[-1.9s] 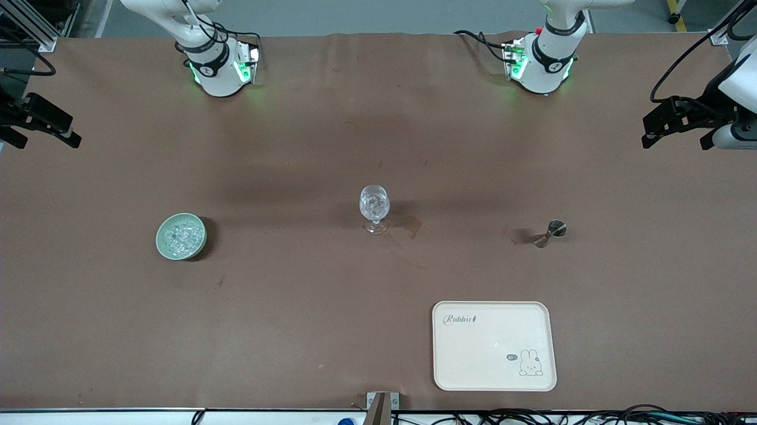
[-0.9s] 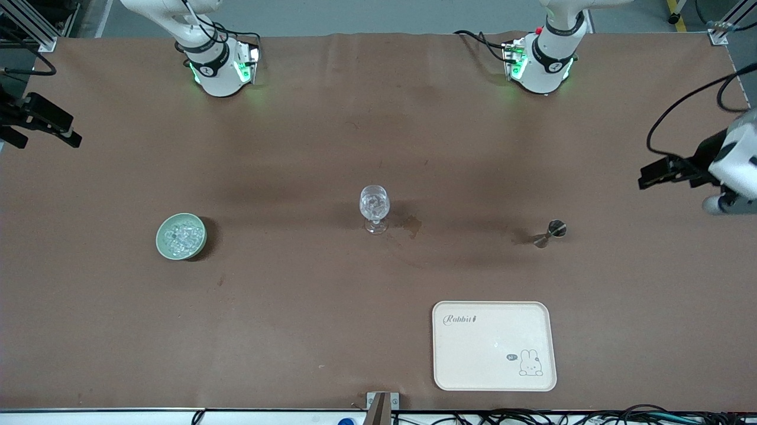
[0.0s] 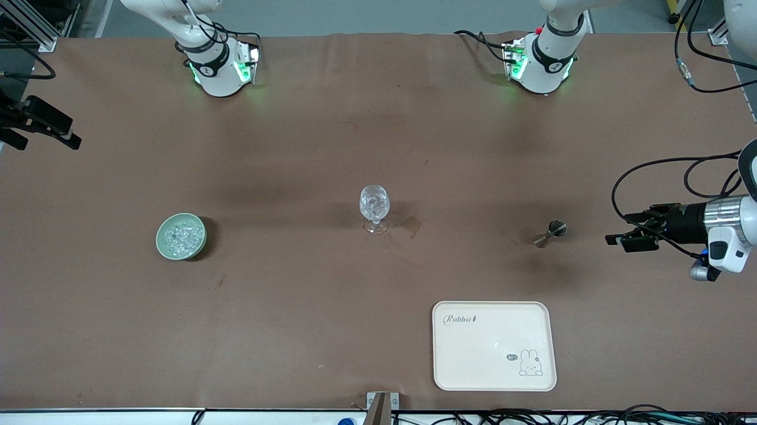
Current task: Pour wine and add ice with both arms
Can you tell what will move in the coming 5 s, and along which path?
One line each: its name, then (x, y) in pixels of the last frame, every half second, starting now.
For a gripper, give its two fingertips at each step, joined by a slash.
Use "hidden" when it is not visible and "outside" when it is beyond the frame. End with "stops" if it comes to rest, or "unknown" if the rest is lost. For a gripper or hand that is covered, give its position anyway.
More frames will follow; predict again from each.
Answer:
metal jigger: (551, 233) (551, 233) (551, 233) (551, 233) (551, 233) (551, 233) (551, 233) (551, 233) (549, 233) (532, 235) (482, 231)
clear ice cube: (186, 234) (186, 234) (186, 234) (186, 234) (186, 234) (186, 234) (186, 234) (182, 236) (168, 238) (132, 235) (93, 209)
robot's left gripper: (607, 240)/(624, 220) (593, 250)/(599, 225) (579, 257)/(579, 227) (564, 256)/(564, 226) (554, 253)/(555, 223) (548, 249)/(549, 225) (542, 245)/(544, 226) (541, 240)/(542, 227) (541, 238)/(541, 231) (524, 242)/(524, 235) (485, 243)/(486, 236)
robot's right gripper: (28, 146)/(78, 145) (56, 174)/(102, 174) (108, 207)/(146, 208) (141, 226)/(173, 227) (161, 232)/(190, 234) (170, 231)/(193, 233) (172, 231)/(189, 232) (174, 234)/(185, 235) (161, 236)/(172, 237) (129, 231)/(142, 233) (88, 209)/(103, 210)

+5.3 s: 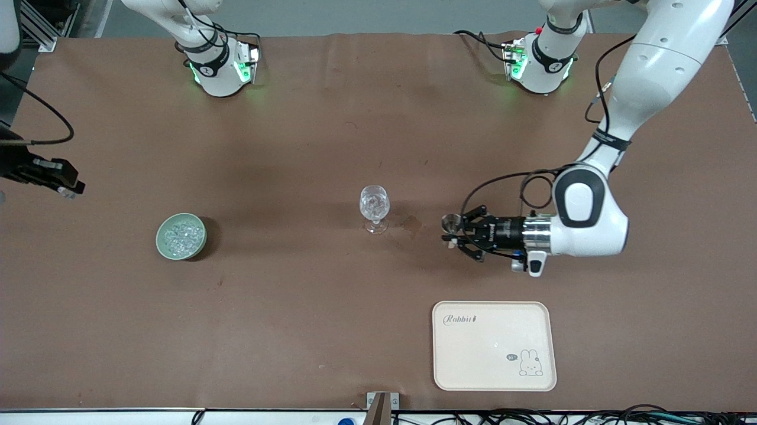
metal jigger: (451, 228) (425, 212) (399, 196) (392, 192) (389, 190) (387, 190) (387, 191) (386, 190) (387, 190) (392, 191) (392, 195)
clear ice cube: (67, 192) (66, 169) (65, 145) (67, 141) (69, 142) (69, 142) (69, 142) (69, 142) (69, 142) (75, 144) (91, 150)
robot's left gripper: (443, 237)/(444, 229) (406, 225)/(407, 217) (395, 208)/(396, 201) (401, 203)/(402, 196) (397, 201)/(397, 193) (396, 200)/(396, 193) (398, 202)/(397, 194) (397, 202)/(397, 195) (399, 200)/(398, 193) stops
robot's right gripper: (66, 188)/(81, 189) (59, 154)/(75, 154) (63, 137)/(79, 137) (66, 137)/(83, 138) (67, 137)/(83, 138) (67, 137)/(83, 138) (67, 138)/(84, 138) (67, 138)/(84, 138) (67, 138)/(84, 138) (73, 140)/(89, 140) (86, 145)/(103, 144)

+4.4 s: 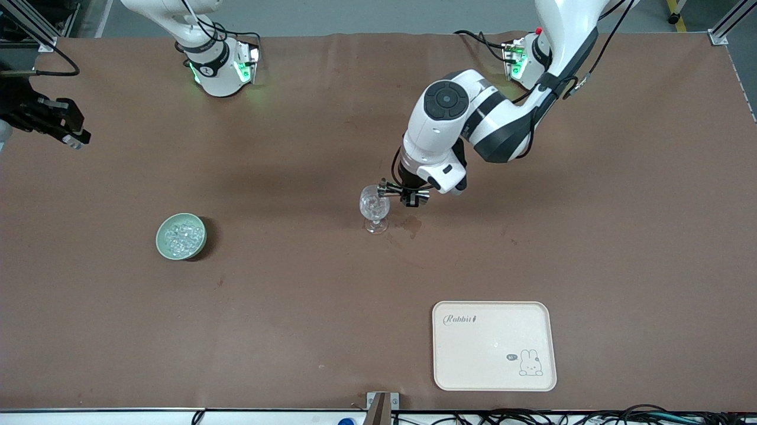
metal jigger: (392, 190) (392, 194) (390, 195) (397, 203) (449, 239) (506, 279) (526, 311) (532, 329) (525, 327) stops
clear ice cube: (73, 143) (89, 150) (116, 158) (192, 171) (282, 181) (351, 193) (375, 201) (377, 204) stops
robot's left gripper: (404, 199)/(404, 192) (404, 202)/(404, 194) (403, 204)/(402, 197) (399, 206)/(400, 197) (456, 251)/(456, 242) (505, 291)/(503, 281) (521, 326)/(518, 317) (526, 339)/(521, 331) (517, 335)/(513, 328) (519, 338)/(511, 324) (541, 348)/(523, 315)
robot's right gripper: (72, 140)/(88, 139) (84, 144)/(101, 144) (108, 154)/(123, 154) (183, 167)/(198, 169) (288, 177)/(301, 180) (346, 187)/(359, 190) (365, 195)/(377, 198) (365, 194)/(382, 198) (348, 198)/(383, 207) (264, 202)/(304, 212) (124, 213)/(166, 221)

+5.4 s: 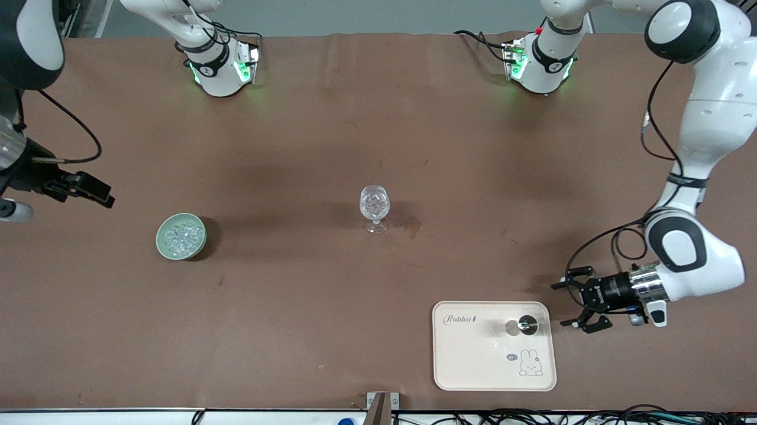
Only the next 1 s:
robot's left gripper: (562, 323)/(553, 290) (586, 289)/(592, 257) (601, 253)/(630, 232)
robot's right gripper: (68, 198)/(111, 204) (50, 169)/(97, 171) (21, 146)/(73, 145)

